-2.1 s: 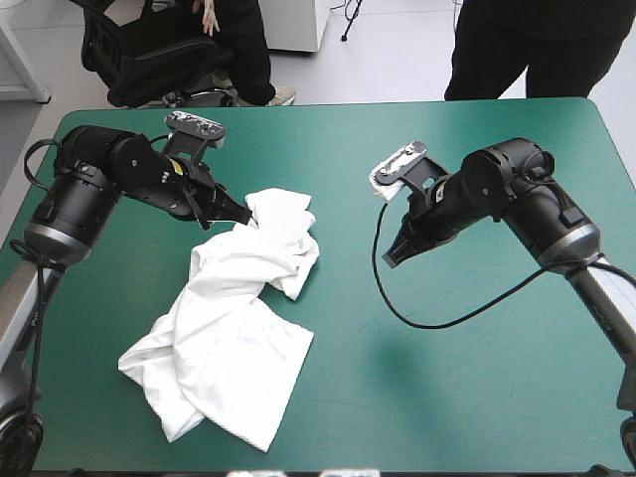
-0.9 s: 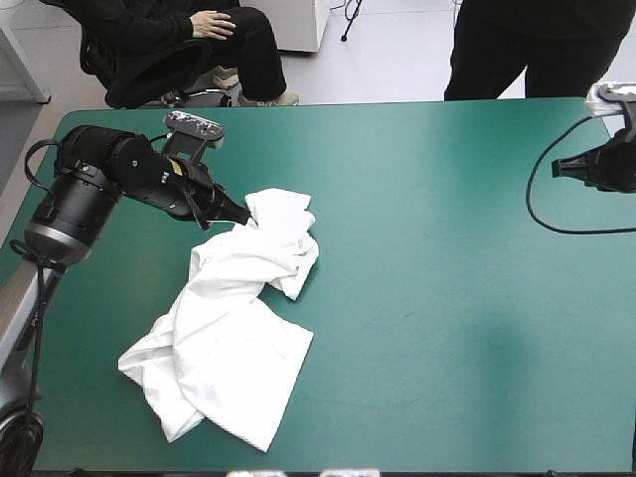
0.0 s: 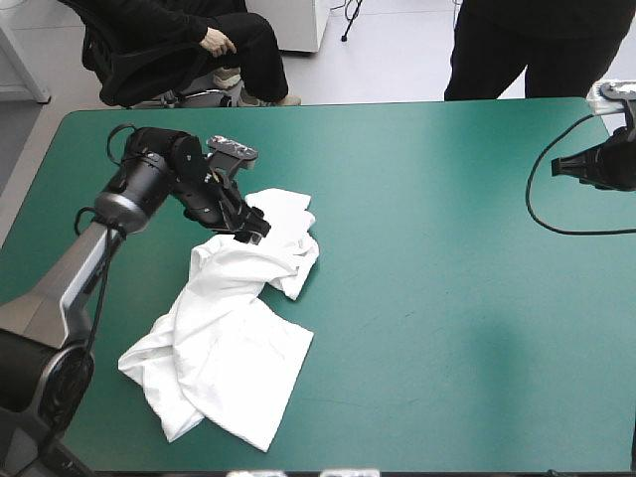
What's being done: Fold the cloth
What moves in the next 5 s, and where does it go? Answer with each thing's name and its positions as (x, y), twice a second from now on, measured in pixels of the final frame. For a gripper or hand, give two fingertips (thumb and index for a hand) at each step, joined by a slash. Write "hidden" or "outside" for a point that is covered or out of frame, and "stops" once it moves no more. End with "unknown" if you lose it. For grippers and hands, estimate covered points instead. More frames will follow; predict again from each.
white T-shirt: (230, 325) (230, 325) (258, 314) (314, 300) (336, 301) stops
left gripper: (241, 241)/(261, 216) (259, 272)/(268, 251) (286, 257)/(290, 253) (353, 253)/(357, 249) (352, 239)/(365, 225) (282, 242)/(305, 216) (236, 287)/(257, 264) (246, 294)/(262, 277) (247, 291)/(251, 287) stops
right gripper: (584, 181)/(582, 177) (575, 177)/(573, 173) (573, 177)/(571, 173) (571, 176)/(569, 172) (569, 176)/(567, 172) (568, 175)/(566, 171) (562, 176)/(560, 172) (552, 179)/(548, 174) (522, 190)/(513, 174) (494, 219)/(477, 190) (461, 257)/(446, 230)
human hand: (228, 41)/(236, 52) (216, 35)/(222, 47) (192, 35)/(204, 41) stops

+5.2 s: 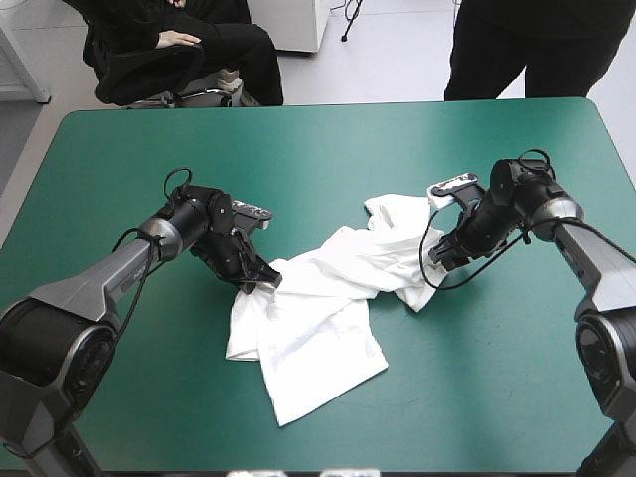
white T-shirt: (336, 301) (336, 301) (328, 298) (324, 192) (315, 221) (311, 280) (324, 303) (326, 283) stops
left gripper: (247, 291)/(251, 287) (247, 291)/(251, 287) (236, 280)/(241, 276) (176, 163)/(180, 156) (94, 147)/(98, 139) (65, 170)/(69, 162) (212, 213)/(216, 208) (234, 195)/(240, 187) (227, 206)/(241, 182) (209, 229)/(226, 197) (230, 314)/(251, 284)
right gripper: (451, 268)/(436, 242) (430, 278)/(422, 264) (424, 268)/(420, 263) (467, 112)/(465, 105) (537, 107)/(537, 98) (566, 151)/(567, 141) (448, 197)/(445, 192) (439, 175)/(433, 165) (458, 183)/(444, 156) (508, 171)/(497, 137) (517, 191)/(503, 156)

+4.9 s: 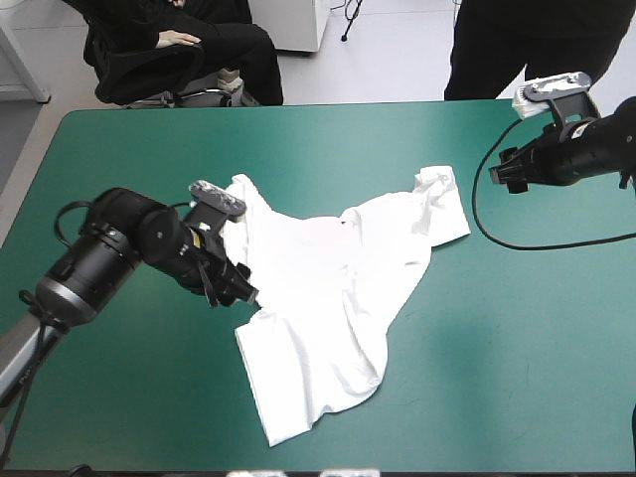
white T-shirt: (326, 284) (326, 284) (326, 284) (326, 284) (326, 284) (326, 284) (324, 280) (328, 254) (335, 221) (342, 217) (357, 279)
left gripper: (226, 303)/(247, 271) (241, 343)/(261, 316) (241, 339)/(254, 322) (241, 335)/(247, 327) (240, 333)/(244, 329) (240, 333)/(244, 329) (238, 310)/(242, 306) (176, 225)/(179, 218) (96, 121)/(95, 111) (7, 86)/(7, 74) (24, 124)/(19, 111)
right gripper: (517, 191)/(503, 155) (517, 193)/(503, 157) (501, 203)/(486, 172) (485, 214)/(469, 187) (473, 223)/(458, 201) (462, 232)/(452, 215) (454, 229)/(449, 222) (512, 159)/(510, 153) (592, 70)/(593, 61) (634, 26)/(634, 15) (634, 44)/(634, 32)

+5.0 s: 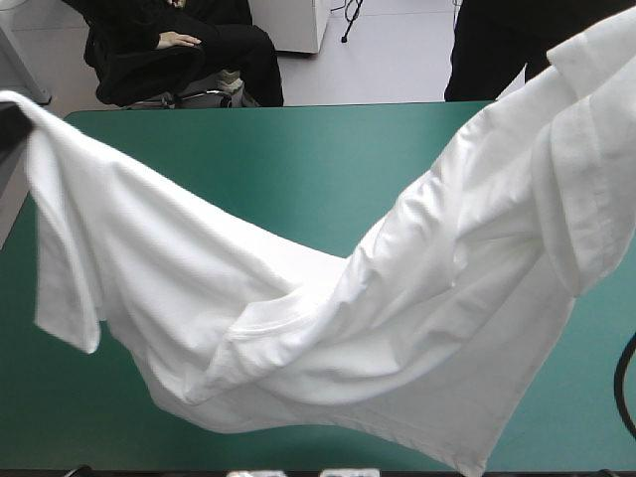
white T-shirt: (358, 280) (387, 312) (375, 307) (371, 290) (368, 282) stops
left gripper: (25, 124)/(20, 111) (193, 196)/(195, 189) (242, 166)/(245, 161) (254, 138)/(257, 133) (255, 135)/(260, 126) (248, 162)/(263, 133) (195, 214)/(213, 178) (185, 282)/(204, 250) (211, 316)/(225, 296) (215, 318)/(221, 312) (216, 318)/(221, 314)
right gripper: (634, 45)/(634, 33) (522, 104)/(519, 97) (473, 100)/(470, 95) (463, 97)/(460, 92) (458, 114)/(454, 104) (495, 125)/(484, 97) (516, 171)/(502, 134) (548, 230)/(532, 189) (553, 269)/(537, 226) (540, 319)/(521, 278) (526, 367)/(507, 329)

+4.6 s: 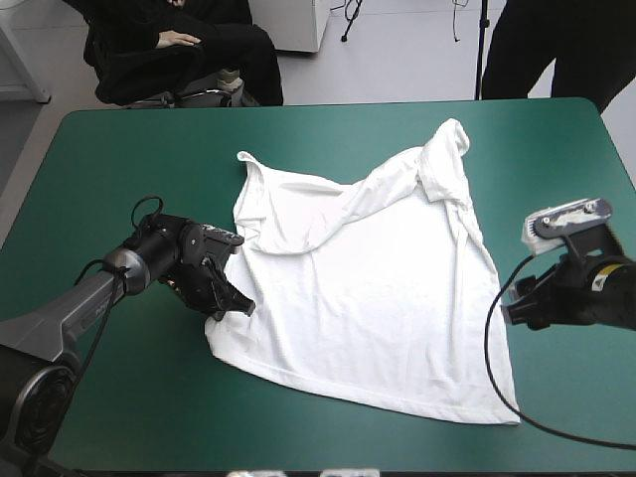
white T-shirt: (368, 285) (368, 285) (368, 285) (368, 285) (365, 280) (350, 258) (315, 216) (324, 196) (343, 210) (324, 161) (337, 70)
left gripper: (216, 318)/(221, 314) (216, 318)/(221, 314) (216, 318)/(221, 314) (216, 318)/(221, 314) (214, 310)/(219, 306) (198, 263)/(202, 258) (143, 160)/(144, 152) (63, 73)/(63, 62) (38, 22)/(39, 15) (103, 0)/(107, 0) (146, 4)/(151, 2)
right gripper: (538, 327)/(519, 285) (523, 374)/(506, 336) (510, 418)/(493, 385) (514, 407)/(503, 393) (505, 387)/(501, 382) (492, 305)/(489, 299) (517, 163)/(515, 154) (575, 45)/(575, 39) (607, 0)/(606, 0) (551, 0)/(548, 0) (502, 0)/(499, 0)

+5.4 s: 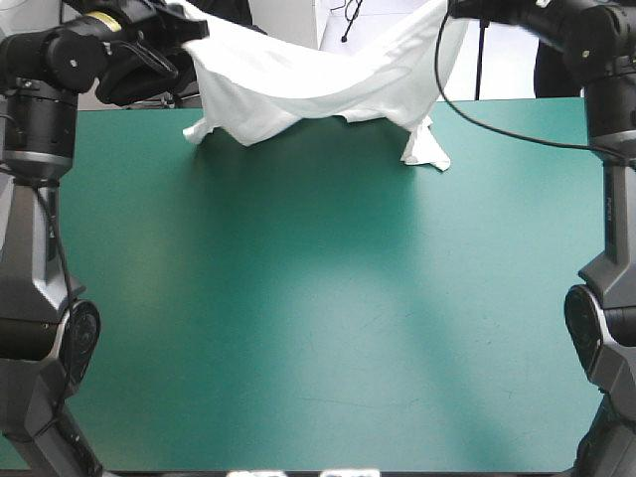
white T-shirt: (323, 84) (323, 138) (323, 188) (321, 228) (319, 262) (320, 276) stops
left gripper: (178, 14)/(182, 9) (188, 126)/(192, 121) (194, 231)/(198, 226) (182, 307)/(186, 302) (170, 369)/(175, 365) (163, 383)/(168, 379) (158, 364)/(171, 337) (167, 267)/(178, 234) (192, 238)/(196, 212) (198, 243)/(200, 229) (198, 244)/(201, 237)
right gripper: (463, 0)/(460, 0) (465, 118)/(462, 116) (467, 229)/(464, 224) (475, 303)/(471, 298) (484, 367)/(480, 362) (499, 395)/(495, 390) (503, 368)/(489, 341) (481, 273)/(467, 240) (454, 236)/(442, 208) (454, 221)/(442, 194) (441, 225)/(432, 202)

